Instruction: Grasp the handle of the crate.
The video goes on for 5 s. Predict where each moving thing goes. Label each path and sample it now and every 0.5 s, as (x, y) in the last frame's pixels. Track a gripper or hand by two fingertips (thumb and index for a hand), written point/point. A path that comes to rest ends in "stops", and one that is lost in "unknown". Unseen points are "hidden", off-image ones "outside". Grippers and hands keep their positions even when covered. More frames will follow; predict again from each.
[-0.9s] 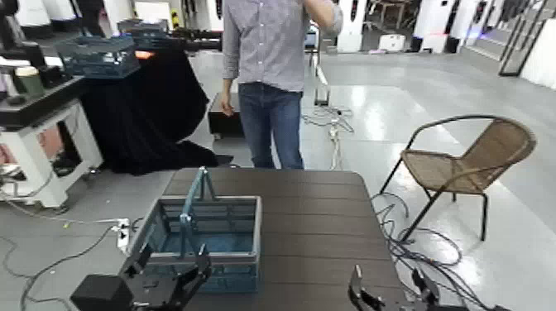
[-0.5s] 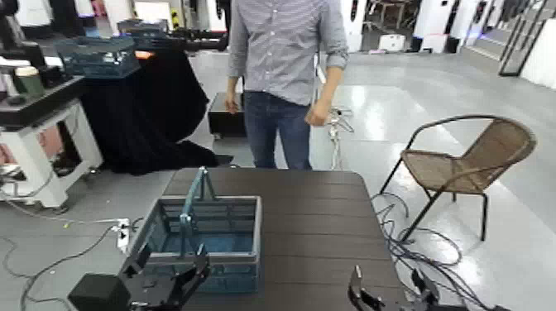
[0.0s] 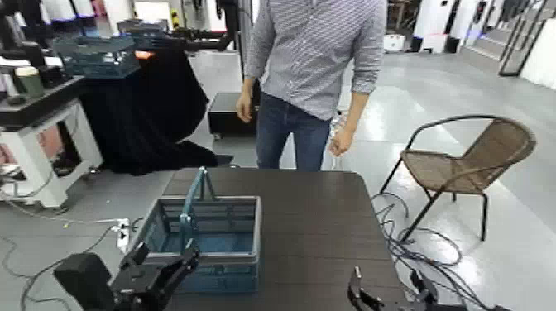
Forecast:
blue plastic crate with handle: (200, 241) (200, 241) (200, 241) (200, 241) (200, 241) (200, 241) (200, 241) (200, 241) (201, 243) (210, 247) (224, 255)
human hand on the left: (249, 116)/(247, 123) (257, 113)/(255, 120) (248, 122)/(247, 129) (236, 120)/(234, 126) (225, 118)/(221, 124) (228, 126)/(225, 133) (247, 127)/(246, 133) (260, 124)/(258, 130) (259, 124)/(257, 130) (253, 124)/(252, 130) (251, 125)/(250, 131)
human hand on the right: (332, 148)/(335, 155) (336, 153)/(340, 159) (325, 143)/(329, 149) (310, 132)/(315, 137) (302, 124)/(306, 129) (314, 126)/(318, 131) (332, 133)/(336, 138) (343, 138)/(346, 143) (340, 137)/(343, 142) (334, 135)/(337, 140) (332, 134)/(336, 139)
robot's left gripper: (147, 251)/(196, 248) (147, 239)/(185, 230) (138, 226)/(169, 213) (148, 219)/(168, 203) (159, 210)/(172, 190) (173, 211)/(184, 190) (188, 212)/(198, 191) (198, 203)/(204, 191) (203, 197)/(204, 196) (209, 202)/(209, 201) (223, 208)/(224, 207)
robot's right gripper: (357, 278)/(415, 278) (356, 278)/(414, 278) (355, 278)/(412, 277) (354, 277)/(411, 276) (352, 275)/(409, 274) (349, 274)/(406, 272) (347, 273)/(403, 271) (346, 272)/(403, 271) (347, 272)/(403, 271) (348, 273)/(405, 272) (351, 274)/(408, 273)

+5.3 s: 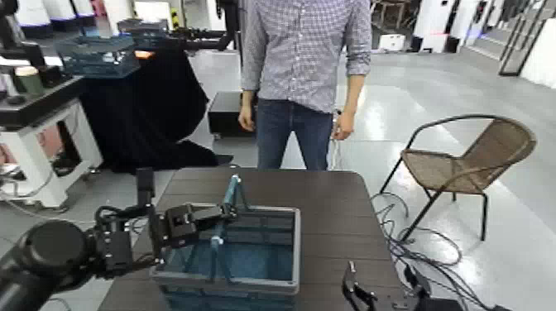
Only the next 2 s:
blue plastic crate with handle: (233, 260) (257, 270) (275, 289) (285, 296) (294, 301)
robot's left gripper: (235, 213)/(235, 212) (259, 223)/(259, 222) (276, 239)/(276, 238) (291, 248)/(291, 247) (300, 254)/(300, 253)

